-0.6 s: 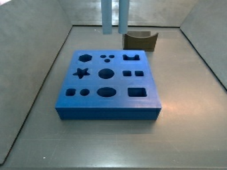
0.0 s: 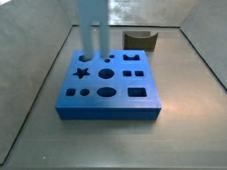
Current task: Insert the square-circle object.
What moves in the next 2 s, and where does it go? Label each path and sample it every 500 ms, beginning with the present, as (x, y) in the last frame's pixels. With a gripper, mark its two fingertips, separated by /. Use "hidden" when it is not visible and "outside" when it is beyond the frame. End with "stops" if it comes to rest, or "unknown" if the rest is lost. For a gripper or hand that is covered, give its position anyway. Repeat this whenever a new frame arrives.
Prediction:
light blue two-pronged square-circle peg: (93, 12) (77, 44) (71, 53) (69, 64) (70, 69)
robot gripper: outside (56, 35)/(93, 35) (51, 45)/(88, 45) (50, 56)/(85, 57) (52, 61)/(85, 62)

